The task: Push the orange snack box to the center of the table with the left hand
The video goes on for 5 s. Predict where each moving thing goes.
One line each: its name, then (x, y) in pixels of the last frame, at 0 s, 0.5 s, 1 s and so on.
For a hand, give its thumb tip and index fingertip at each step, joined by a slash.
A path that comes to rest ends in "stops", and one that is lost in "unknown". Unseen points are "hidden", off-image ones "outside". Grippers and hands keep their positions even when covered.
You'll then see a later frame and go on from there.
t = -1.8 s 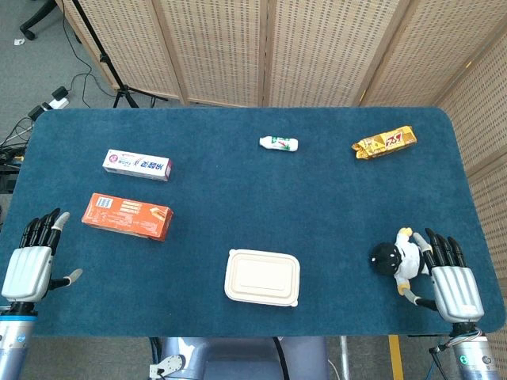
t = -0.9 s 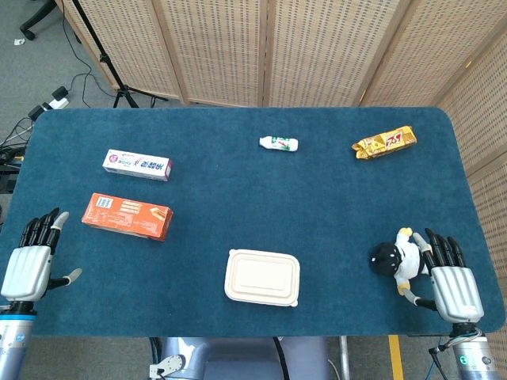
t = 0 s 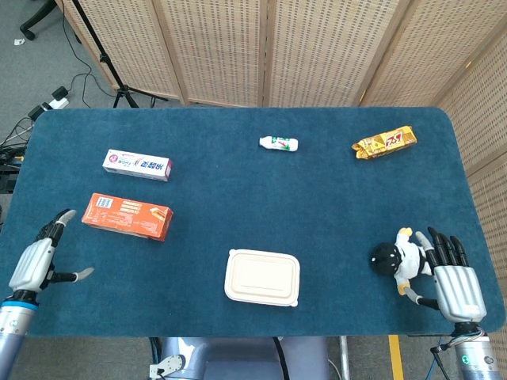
orange snack box: (128, 216) (128, 216) (128, 216) (128, 216) (128, 216) (131, 217) (150, 223) (168, 230) (178, 234) (186, 236) (188, 236)
left robot hand: (93, 269)/(75, 211) (92, 256)/(78, 209) (65, 233)/(50, 196) (68, 230)/(55, 198) (82, 230)/(71, 199) (100, 235)/(90, 202) (119, 241)/(113, 206) (137, 244)/(132, 208) (151, 243)/(146, 207) (162, 241)/(157, 205) (159, 241)/(154, 203)

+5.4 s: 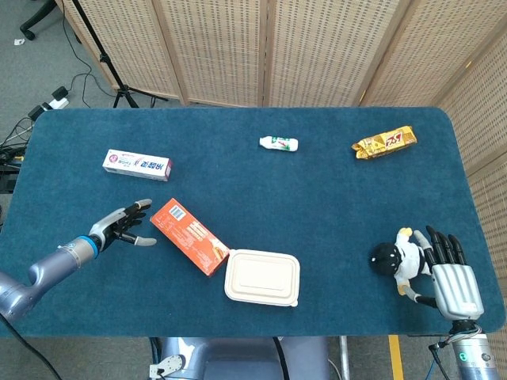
orange snack box: (190, 237) (190, 237) (190, 237) (190, 237) (190, 237) (190, 237) (191, 233) (191, 225) (191, 216) (190, 210) (189, 207)
left robot hand: (156, 241)/(151, 201) (155, 264)/(157, 218) (161, 269)/(167, 215) (169, 265)/(184, 213) (179, 264)/(204, 215) (191, 269)/(220, 223) (195, 261)/(221, 215) (198, 250)/(220, 202) (202, 238)/(220, 189) (204, 229)/(218, 179) (201, 227)/(211, 175)
right robot hand: (405, 287)/(416, 232) (405, 288)/(416, 232) (405, 288)/(415, 232) (406, 286)/(418, 230) (409, 282)/(422, 228) (411, 281)/(426, 226) stops

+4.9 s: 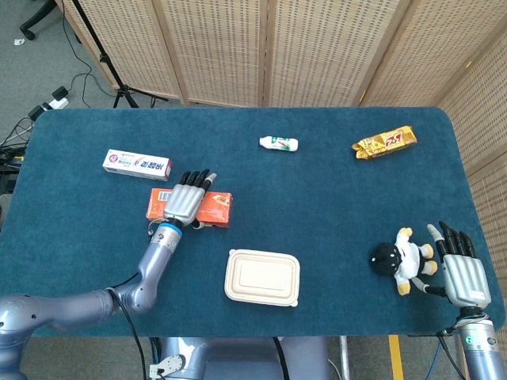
orange snack box: (189, 207) (189, 207) (189, 207) (189, 207) (189, 207) (189, 207) (192, 208) (208, 208) (225, 209) (242, 211) (258, 213)
left robot hand: (203, 225)/(215, 174) (194, 234)/(193, 178) (156, 237)/(143, 188) (129, 234)/(115, 192) (129, 229)/(115, 193) (149, 231)/(138, 194) (164, 234)/(154, 197) (181, 237)/(171, 198) (196, 235)/(187, 196) (212, 240)/(204, 200) (228, 243)/(220, 203)

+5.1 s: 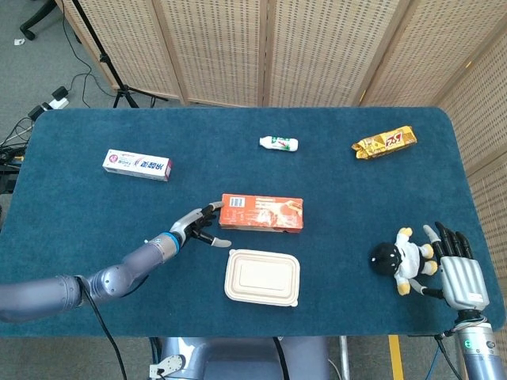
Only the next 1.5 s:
orange snack box: (261, 213) (275, 215) stops
left robot hand: (231, 243)/(223, 203) (242, 245)/(235, 204) (231, 237)/(224, 196) (158, 225)/(151, 167)

